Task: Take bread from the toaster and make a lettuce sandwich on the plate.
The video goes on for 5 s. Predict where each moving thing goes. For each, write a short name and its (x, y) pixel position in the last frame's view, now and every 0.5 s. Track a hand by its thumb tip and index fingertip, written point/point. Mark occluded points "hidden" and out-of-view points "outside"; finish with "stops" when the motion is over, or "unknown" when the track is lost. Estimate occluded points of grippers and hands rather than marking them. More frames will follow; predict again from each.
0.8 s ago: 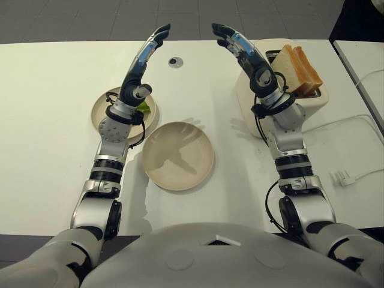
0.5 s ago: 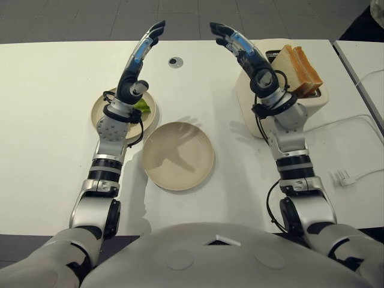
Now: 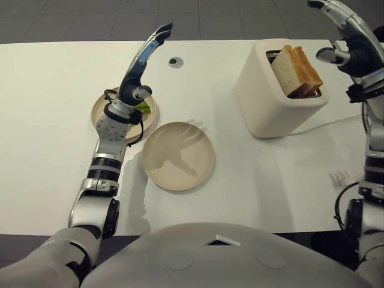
bread slice: (303, 72) (303, 72) (312, 49) (321, 26) (265, 74) (184, 151) (181, 152) stops
bread slice: (289, 73) (289, 73) (290, 72) (291, 71) (292, 70) (292, 70) (292, 70) (292, 70) (291, 70) (289, 71) (295, 36)
green lettuce leaf: (127, 114) (127, 114) (127, 114) (127, 114) (124, 113) (122, 111) (147, 116) (172, 137) (178, 149) (182, 154) (183, 155)
left robot hand: (149, 91)/(172, 23) (149, 92)/(174, 25) (152, 95)/(173, 32) (155, 98)/(171, 39) (144, 107)/(153, 66) (130, 117)/(134, 94) (152, 121)/(165, 92) (172, 144)/(194, 116) (179, 157)/(203, 131) (177, 164)/(207, 130) (170, 150)/(202, 104)
right robot hand: (317, 55)/(308, 2) (307, 95)/(311, 64) (328, 61)/(331, 39) (349, 27)/(352, 13) (282, 64)/(283, 54) (185, 129)/(178, 119) (213, 102)/(180, 82) (262, 71)/(217, 25) (281, 70)/(259, 16) (281, 85)/(285, 48) (300, 41)/(311, 22)

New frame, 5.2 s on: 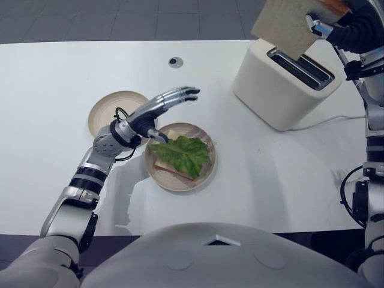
bread slice: (181, 152) (181, 152) (181, 152) (181, 152) (182, 151) (184, 147) (186, 143) (188, 140) (191, 113) (192, 95) (192, 95)
bread slice: (298, 19) (196, 106) (190, 136) (186, 146) (184, 148) (185, 141) (186, 134) (189, 131) (193, 103) (195, 85) (195, 85)
green lettuce leaf: (183, 155) (183, 155) (182, 157) (184, 156) (185, 154) (187, 148) (188, 143) (190, 140) (194, 113) (196, 96) (196, 96)
beige plate: (181, 157) (181, 157) (181, 157) (181, 157) (181, 155) (183, 149) (186, 144) (189, 141) (193, 111) (194, 92) (194, 92)
left robot hand: (167, 142)/(200, 91) (42, 124)/(125, 20) (149, 163)/(205, 119) (150, 172)/(205, 132) (154, 176)/(206, 142) (162, 172)/(208, 145) (168, 172)/(204, 151) (162, 182)/(178, 171) (171, 152)/(178, 144) (137, 98)/(171, 56) (109, 71)/(154, 21)
right robot hand: (309, 17)/(321, 6) (209, 98)/(211, 86) (198, 127)/(199, 117) (197, 135)/(194, 123) (203, 126)/(196, 110) (217, 91)/(210, 68) (231, 80)/(222, 54) (237, 165)/(227, 156) (223, 149)/(215, 141) (273, 71)/(233, 49) (313, 42)/(249, 14)

